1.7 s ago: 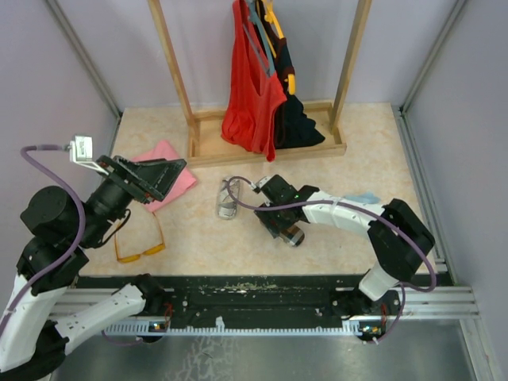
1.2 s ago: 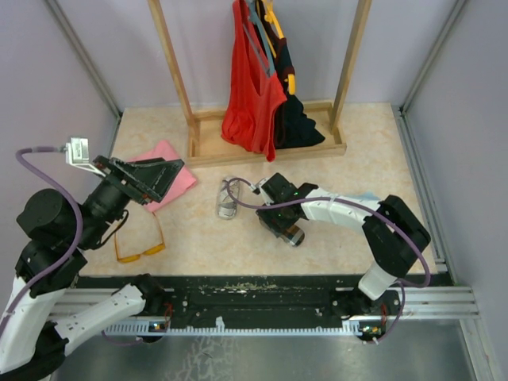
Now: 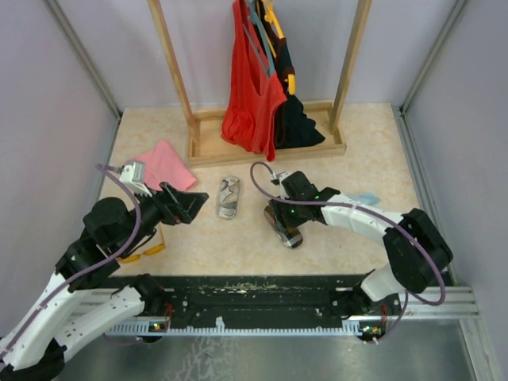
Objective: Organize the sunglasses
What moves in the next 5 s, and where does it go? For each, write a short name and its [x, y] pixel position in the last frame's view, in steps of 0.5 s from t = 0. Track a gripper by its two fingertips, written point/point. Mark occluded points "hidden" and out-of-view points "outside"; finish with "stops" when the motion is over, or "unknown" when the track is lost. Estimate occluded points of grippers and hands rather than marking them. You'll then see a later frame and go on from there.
plaid glasses case with tan lining: [283, 226] [279, 211] [271, 202] [265, 199] [264, 200] [263, 201] [264, 195] [265, 188] [263, 180] [259, 178] [258, 196]
robot's left gripper: [186, 193]/[207, 194] [208, 202]/[225, 207] [227, 195]/[239, 211] [245, 190]/[250, 217] [255, 189]/[256, 219] [260, 186]/[260, 215] [262, 190]/[262, 212] [263, 186]/[265, 203] [256, 166]/[267, 177] [253, 173]/[263, 186] [259, 190]/[258, 213]
robot's right gripper: [277, 227]/[291, 221] [276, 214]/[290, 211] [271, 202]/[280, 196] [268, 205]/[270, 191] [267, 210]/[267, 193] [266, 210]/[267, 193] [265, 208]/[266, 192] [267, 200]/[272, 185] [276, 171]/[276, 171] [278, 181]/[290, 173] [273, 214]/[281, 182]

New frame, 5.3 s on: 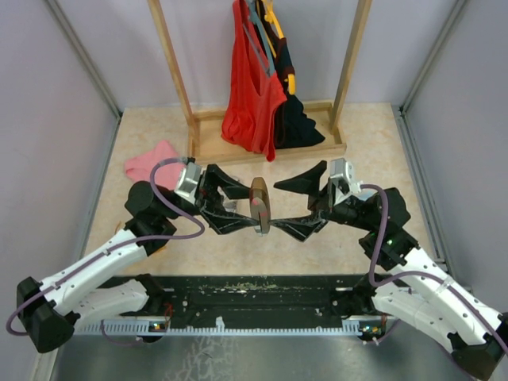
plaid glasses case with tan lining: [260, 206] [263, 208] [262, 206] [261, 191] [260, 167] [264, 170] [276, 177] [284, 193] [291, 210] [288, 212] [285, 212]
robot's left gripper: [262, 197]/[259, 220] [265, 199]/[261, 222] [265, 199]/[260, 222] [259, 189]/[260, 211] [247, 162]/[259, 177] [241, 161]/[257, 175] [223, 157]/[246, 175] [182, 178]/[210, 185] [169, 184]/[196, 190] stops
robot's right gripper: [268, 219]/[273, 185] [264, 223]/[267, 191] [262, 220]/[263, 199] [261, 209]/[266, 189] [262, 175]/[275, 165] [261, 175]/[275, 166] [275, 182]/[291, 175] [287, 207]/[303, 199] [290, 214]/[301, 205] [290, 216]/[300, 206] [283, 218]/[295, 205]

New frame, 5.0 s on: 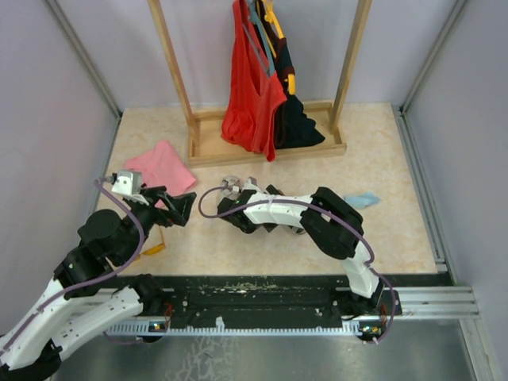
plaid glasses case with tan lining: [285, 212] [282, 216] [279, 220] [279, 220] [279, 220] [280, 219] [281, 214] [282, 208] [282, 203] stops
robot's left gripper: [167, 187]/[194, 193] [166, 189]/[193, 195] [166, 193]/[193, 197] [185, 202]/[210, 204] [211, 215]/[235, 216] [211, 213]/[234, 215] [208, 215]/[231, 217] [206, 215]/[230, 215] [206, 222]/[231, 222] [206, 227]/[231, 224] [198, 222]/[224, 217]
robot's right gripper: [283, 218]/[295, 205] [270, 223]/[285, 208] [252, 223]/[273, 207] [281, 199]/[300, 195] [282, 212]/[295, 209] [284, 214]/[290, 213] [288, 216]/[290, 216] [293, 204]/[296, 205] [289, 204]/[293, 205] [285, 197]/[301, 199] [310, 186]/[328, 192]

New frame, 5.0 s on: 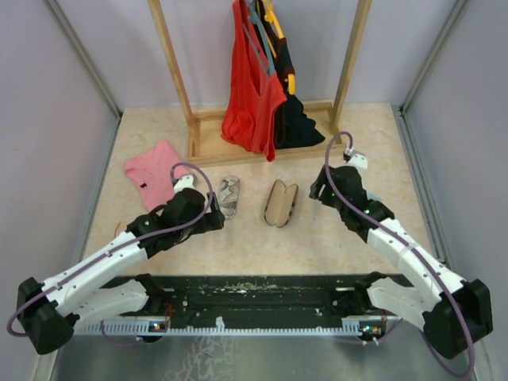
light blue cleaning cloth: [362, 200] [362, 200] [361, 200] [360, 199] [362, 191] [312, 193] [259, 233] [270, 247] [276, 240] [274, 231] [267, 241]
robot's left gripper: [197, 222]/[223, 217] [194, 220]/[219, 216] [196, 223]/[221, 220] [197, 225]/[222, 223] [207, 228]/[230, 228] [210, 227]/[233, 227] [203, 222]/[226, 221] [204, 226]/[227, 225] stops
robot's right gripper: [313, 186]/[331, 192] [353, 193]/[369, 203] [353, 199]/[366, 208] [359, 200]/[361, 202] [364, 189]/[364, 189] [312, 188]/[313, 188] [259, 242]/[259, 242] [271, 243]/[271, 243] [280, 234]/[281, 234] [279, 217]/[279, 217] [265, 234]/[267, 234]

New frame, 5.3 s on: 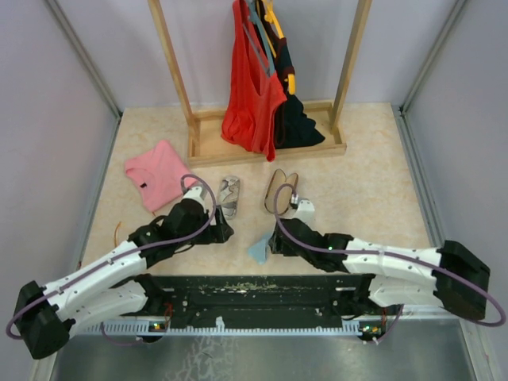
robot's left gripper: [210, 232]/[232, 231] [234, 255]/[250, 256] [245, 252]/[256, 252] [248, 248]/[248, 248] [232, 234]/[232, 234] [224, 239]/[231, 239] [232, 242]/[243, 239] [243, 236]/[249, 234] [246, 233]/[246, 233] stops
robot's right gripper: [270, 241]/[283, 241] [286, 232]/[297, 232] [280, 234]/[290, 234] [282, 237]/[293, 237] [274, 235]/[287, 237] [270, 232]/[284, 234] [274, 231]/[288, 233] [275, 231]/[289, 233] [281, 234]/[294, 237] [270, 233]/[281, 236] [273, 232]/[274, 232]

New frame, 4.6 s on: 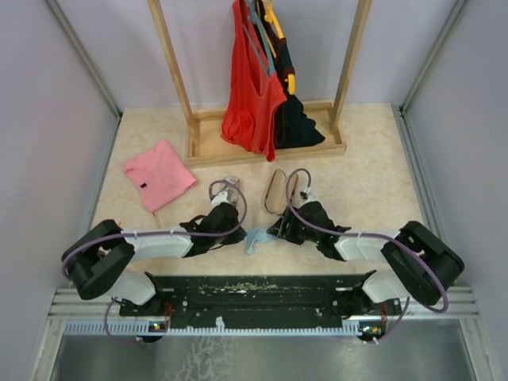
light blue cleaning cloth: [258, 239] [256, 240] [258, 241] [259, 243] [260, 254] [258, 251] [253, 250] [253, 246] [255, 244] stops
robot's left gripper: [244, 233]/[244, 233] [241, 235]/[241, 235] [241, 225]/[241, 225] [240, 229]/[240, 229] [241, 244]/[241, 244] [239, 242]/[239, 242] [231, 246]/[231, 246] [235, 234]/[235, 234] [226, 225]/[241, 225] [230, 252]/[241, 253] [235, 254]/[242, 255]
robot's right gripper: [268, 231]/[278, 234] [273, 230]/[274, 230] [269, 230]/[269, 230] [274, 238]/[275, 238] [281, 247]/[282, 247] [278, 246]/[289, 245] [273, 251]/[284, 251] [274, 246]/[286, 246] [278, 246]/[289, 246] [281, 247]/[292, 247] [285, 249]/[297, 250]

